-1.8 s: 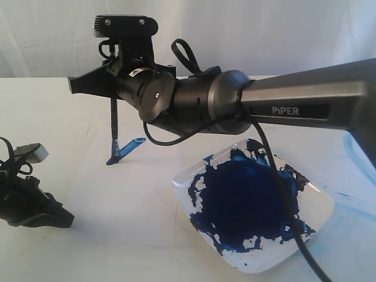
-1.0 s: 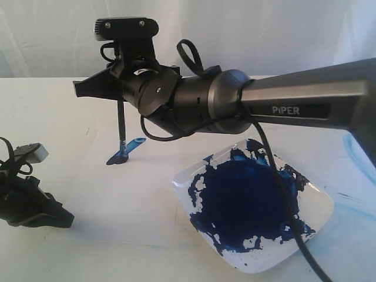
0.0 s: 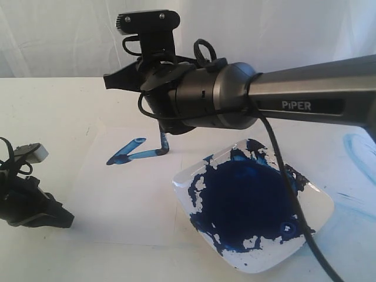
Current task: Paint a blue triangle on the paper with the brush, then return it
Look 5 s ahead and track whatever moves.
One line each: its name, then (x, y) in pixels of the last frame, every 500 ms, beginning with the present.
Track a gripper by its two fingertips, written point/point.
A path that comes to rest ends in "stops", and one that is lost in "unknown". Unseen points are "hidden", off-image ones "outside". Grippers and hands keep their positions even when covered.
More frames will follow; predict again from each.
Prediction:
black paintbrush: (157, 98) (166, 95) (139, 75) (125, 82) (142, 63) (144, 76) (148, 78) (145, 82) (145, 85) (145, 87) (149, 88)
robot's right gripper: (152, 65)/(159, 64) (158, 60)/(165, 59) (131, 35)/(138, 34) (114, 49)/(121, 47) (138, 23)/(144, 23) (143, 40)/(149, 40) (146, 42)/(153, 43) (144, 47)/(151, 47) (144, 47)/(150, 47) (144, 53)/(150, 54) (147, 59)/(154, 59)

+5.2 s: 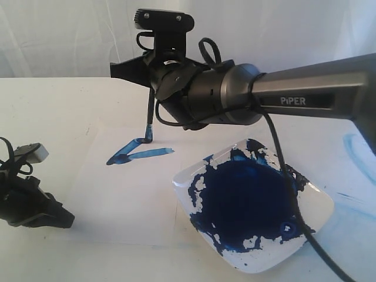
black paintbrush: (152, 89) (162, 89) (170, 89) (175, 89) (182, 89) (185, 83) (176, 83) (165, 86) (169, 86) (173, 88) (178, 88)
robot's right gripper: (151, 61)/(157, 61) (159, 58)/(166, 59) (171, 61)/(178, 61) (179, 64)/(185, 64) (185, 64)/(192, 64) (187, 56)/(193, 56) (159, 51)/(166, 51) (162, 57)/(169, 57) (165, 57)/(172, 56) (170, 61)/(177, 61) (173, 60)/(180, 60)

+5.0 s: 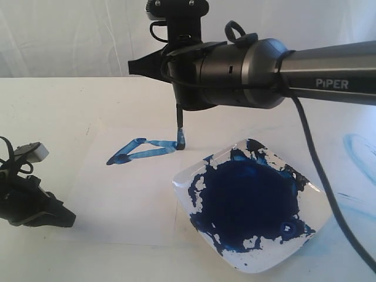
black paintbrush: (178, 88) (163, 89) (156, 89) (142, 88) (131, 86) (132, 85) (136, 86) (136, 86) (145, 88) (148, 89) (149, 89)
robot's right gripper: (173, 60)/(180, 60) (157, 64)/(163, 64) (149, 61)/(156, 60) (131, 40)/(138, 39) (121, 56)/(128, 54) (124, 55)/(131, 53) (126, 56)/(133, 55) (127, 56)/(133, 55) (136, 61)/(142, 59) (139, 62)/(146, 61) (144, 64)/(150, 63)

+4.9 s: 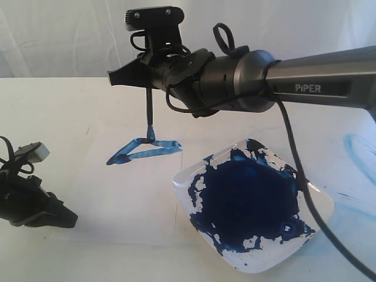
black paintbrush: (149, 89) (150, 87) (151, 81) (163, 42) (281, 36) (272, 84) (262, 133) (262, 146) (262, 160) (264, 164) (270, 166)
robot's right gripper: (144, 64)/(150, 63) (144, 60)/(150, 59) (144, 54)/(151, 52) (159, 8)/(167, 6) outside outside (284, 87)/(287, 91) (274, 129)/(276, 133) (280, 128)/(283, 132) (284, 128)/(287, 132) (283, 138)/(286, 142)

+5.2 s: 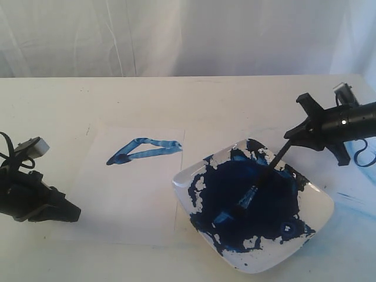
robot's left gripper: (79, 217)/(80, 217) (80, 217)/(81, 217) (77, 154)/(79, 153) outside/(0, 87) stops
robot's right gripper: (285, 138)/(288, 142) (287, 132)/(297, 146) (320, 116)/(332, 124) (322, 87)/(322, 87) (318, 79)/(318, 79) (322, 74)/(322, 74) outside outside outside outside outside

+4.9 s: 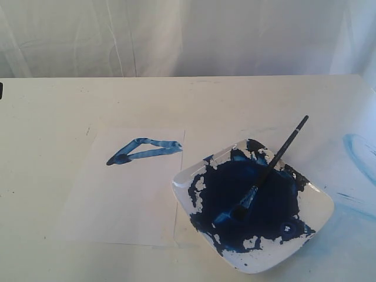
robot's left gripper: outside/(0, 89) outside/(0, 89) outside/(0, 89) outside/(0, 89) outside/(0, 89) outside outside outside outside outside outside

